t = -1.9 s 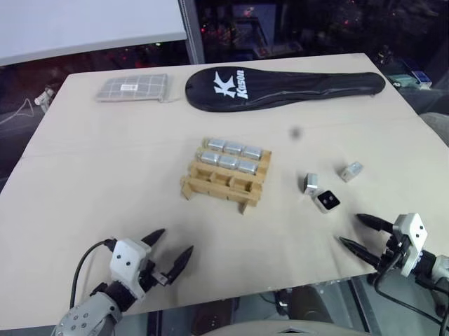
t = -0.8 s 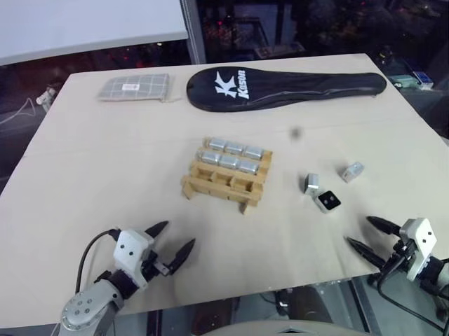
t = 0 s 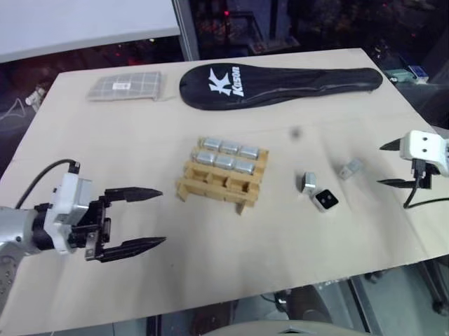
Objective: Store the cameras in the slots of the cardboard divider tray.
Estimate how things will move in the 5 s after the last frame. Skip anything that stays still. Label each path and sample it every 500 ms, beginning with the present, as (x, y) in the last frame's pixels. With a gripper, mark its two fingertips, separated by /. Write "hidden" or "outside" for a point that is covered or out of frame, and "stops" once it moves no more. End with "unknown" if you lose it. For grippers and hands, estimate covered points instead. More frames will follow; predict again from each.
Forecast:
small silver camera: (350, 169) (348, 167) (349, 168) (280, 127) (196, 139) (186, 157) (188, 165) (192, 171) (196, 175) stops
left gripper: (163, 193)/(166, 239) (175, 184)/(175, 234) (176, 185)/(178, 234) (171, 180)/(177, 227) (107, 165)/(121, 205) (105, 167)/(118, 207) (107, 167)/(119, 207) (110, 166)/(122, 206) (121, 164)/(132, 203) (139, 163)/(147, 200) (150, 162)/(157, 199)
right gripper: (380, 148)/(377, 181) (344, 150)/(355, 180) (347, 160)/(352, 175) (280, 118)/(279, 134) (199, 133)/(194, 146) (192, 150)/(184, 164) (200, 143)/(190, 163) (211, 130)/(199, 158) (249, 131)/(238, 165) (318, 174)/(299, 196) (339, 192)/(317, 204)

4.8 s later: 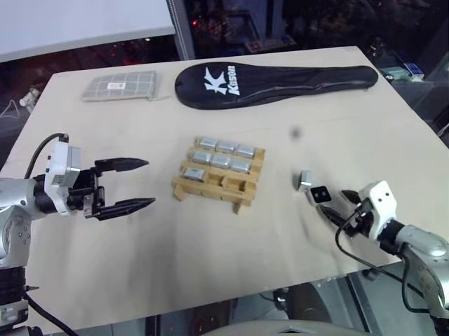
small silver camera with black face: (319, 195) (320, 196) (336, 196) (281, 178) (233, 165) (230, 166) (224, 160) (220, 157) (219, 162) (220, 165) (223, 168)
left gripper: (149, 162)/(156, 200) (153, 161)/(158, 198) (159, 160)/(163, 195) (198, 148)/(205, 177) (229, 140)/(239, 165) (227, 153)/(230, 165) (221, 149)/(227, 160) (217, 145)/(224, 159) (215, 150)/(220, 164) (218, 155)/(222, 169) (222, 159)/(226, 172)
right gripper: (341, 191)/(319, 205) (335, 192)/(315, 204) (345, 192)/(326, 201) (280, 168)/(274, 183) (225, 150)/(229, 169) (222, 151)/(227, 170) (266, 143)/(261, 173) (322, 157)/(312, 196) (358, 197)/(352, 236) (361, 205)/(355, 249) (359, 203)/(352, 246)

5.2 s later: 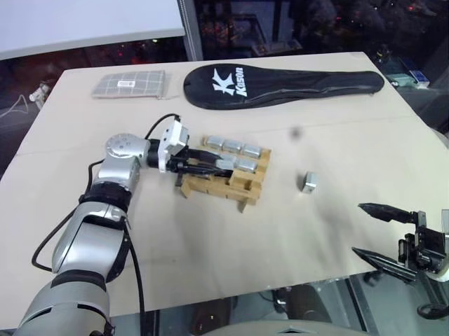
small silver camera: (201, 171) (201, 171) (201, 171) (198, 173) (199, 173) (197, 173) (194, 172) stops
small silver camera with black face: (224, 168) (224, 169) (219, 178) (216, 179) (217, 179) (216, 180) (212, 178) (209, 173) (207, 169) (206, 165) (208, 170)
left gripper: (223, 160)/(227, 172) (222, 160)/(226, 173) (222, 155)/(220, 182) (191, 162)/(188, 194) (156, 165)/(160, 199) (137, 171)/(146, 208) (133, 174)/(143, 213) (131, 172)/(140, 210) (130, 171)/(139, 209) stops
right gripper: (358, 205)/(351, 249) (359, 204)/(351, 248) (359, 204)/(351, 247) (332, 175)/(321, 217) (273, 157)/(265, 197) (228, 156)/(222, 192) (216, 164)/(212, 188) (213, 165)/(207, 179) (213, 161)/(205, 175) (213, 156)/(202, 170) (215, 162)/(201, 172)

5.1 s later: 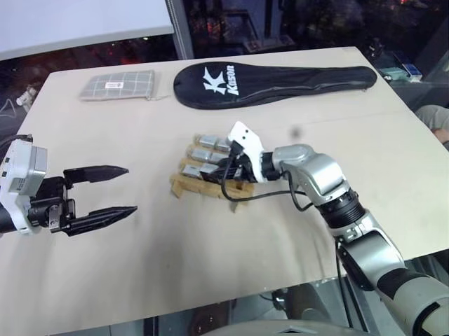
small silver camera: hidden hidden (304, 181) (303, 181) (304, 181) (270, 166) (234, 160) (234, 171) (231, 174) (230, 183) (230, 183)
left gripper: (129, 171)/(138, 207) (132, 168)/(140, 205) (148, 162)/(153, 198) (165, 156)/(165, 190) (155, 158)/(154, 192) (155, 157)/(154, 191) (157, 151)/(156, 187) (150, 139)/(156, 176) (150, 145)/(156, 182) stops
right gripper: (216, 163)/(201, 173) (217, 154)/(204, 181) (303, 144)/(280, 165) (320, 182)/(294, 188) (314, 176)/(287, 178) (274, 159)/(256, 167) (231, 150)/(222, 165) (231, 162)/(226, 177) (229, 164)/(223, 180) (230, 162)/(224, 193) (230, 164)/(224, 197)

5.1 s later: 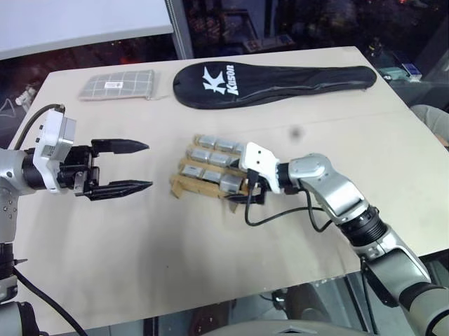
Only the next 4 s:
small silver camera: (230, 183) (230, 183) (230, 183) (231, 180) (233, 174) (235, 169) (226, 173) (229, 177) (232, 182)
right gripper: (230, 165)/(224, 197) (229, 173)/(224, 181) (230, 174)/(227, 191) (231, 172)/(228, 189) (234, 167)/(229, 182) (236, 162)/(231, 176) (230, 163)/(222, 173) (233, 163)/(223, 178) (236, 163)/(224, 183)

